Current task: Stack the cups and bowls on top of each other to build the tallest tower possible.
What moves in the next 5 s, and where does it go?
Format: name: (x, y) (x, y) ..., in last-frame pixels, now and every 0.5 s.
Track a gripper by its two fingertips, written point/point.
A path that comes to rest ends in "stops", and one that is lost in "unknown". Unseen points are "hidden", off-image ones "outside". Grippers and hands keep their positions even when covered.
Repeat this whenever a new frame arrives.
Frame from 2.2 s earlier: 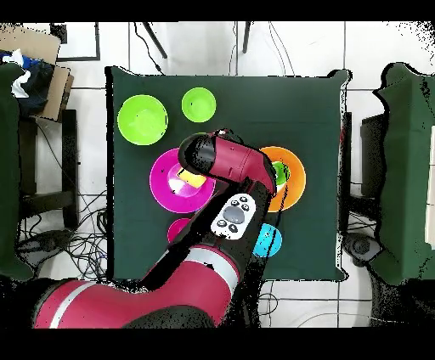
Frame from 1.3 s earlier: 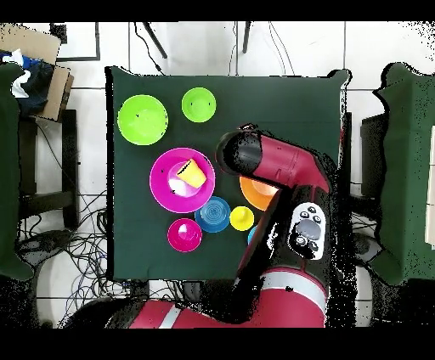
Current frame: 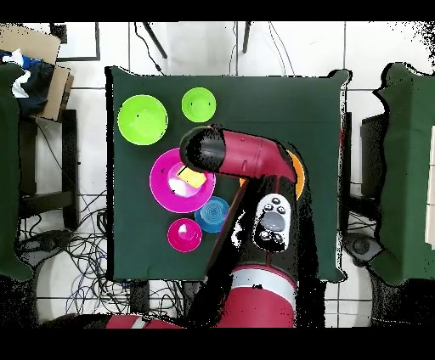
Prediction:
gripper: (222, 135)/(232, 145) (199, 140)/(210, 148) (193, 139)/(204, 147) (202, 141)/(212, 149) (203, 141)/(213, 150) (196, 140)/(205, 149) (194, 139)/(203, 149) (198, 136)/(206, 146) (199, 133)/(207, 144) (198, 129)/(204, 141) (193, 129)/(197, 142)

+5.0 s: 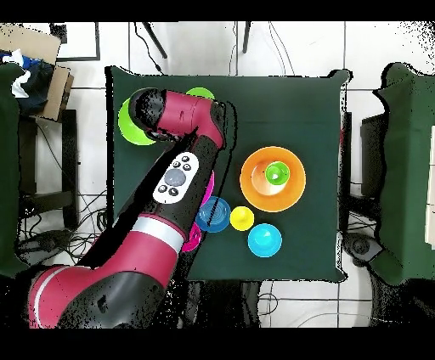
gripper: (193, 129)/(197, 142) (190, 130)/(195, 142) (192, 132)/(196, 144) (195, 132)/(199, 144) (198, 130)/(202, 142) (198, 132)/(203, 144) (199, 132)/(203, 144) (194, 136)/(198, 148) (191, 129)/(195, 143) (190, 132)/(194, 146) (186, 140)/(190, 153)

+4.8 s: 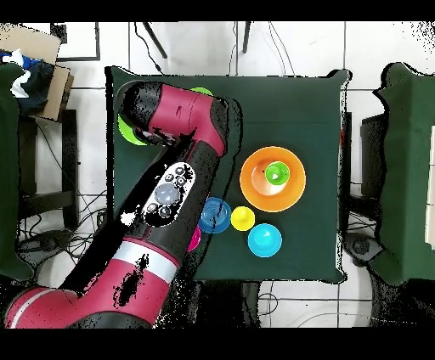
gripper: (189, 136)/(193, 150) (182, 141)/(186, 154) (183, 141)/(187, 153) (188, 148)/(192, 160) (193, 152)/(197, 164) (195, 147)/(199, 159) (196, 142)/(199, 154) (195, 142)/(199, 154) (198, 140)/(202, 152) (199, 144)/(203, 155) (195, 140)/(199, 151)

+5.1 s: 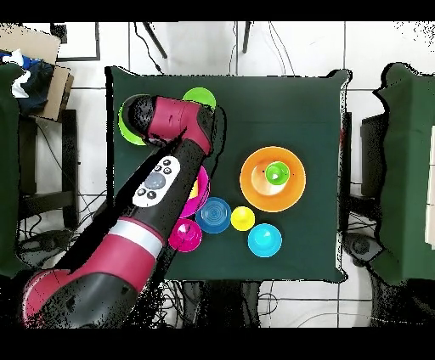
gripper: (194, 137)/(198, 149) (192, 129)/(196, 141) (191, 131)/(195, 143) (187, 130)/(189, 143) (185, 128)/(187, 142) (185, 128)/(186, 142) (183, 127)/(185, 140) (186, 133)/(187, 145) (187, 135)/(188, 147) (187, 136)/(188, 149) (180, 137)/(181, 150)

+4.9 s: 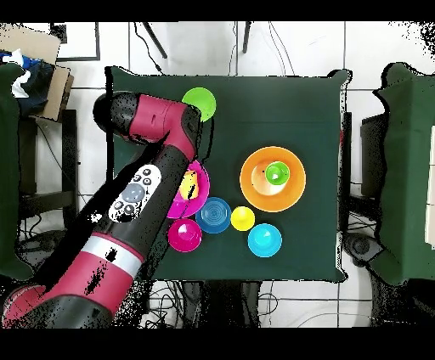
gripper: (181, 137)/(181, 151) (178, 136)/(179, 149) (182, 146)/(182, 160) (183, 150)/(184, 164) (185, 150)/(185, 164) (192, 147)/(192, 160) (197, 150)/(197, 163) (198, 149)/(198, 162) (195, 145)/(197, 157) stops

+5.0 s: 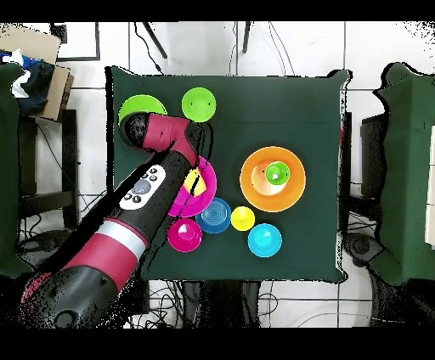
gripper: (194, 143)/(195, 155) (192, 138)/(194, 151) (193, 133)/(194, 146) (194, 133)/(195, 146) (194, 133)/(195, 146) (194, 133)/(195, 146) (195, 139)/(195, 139) stops

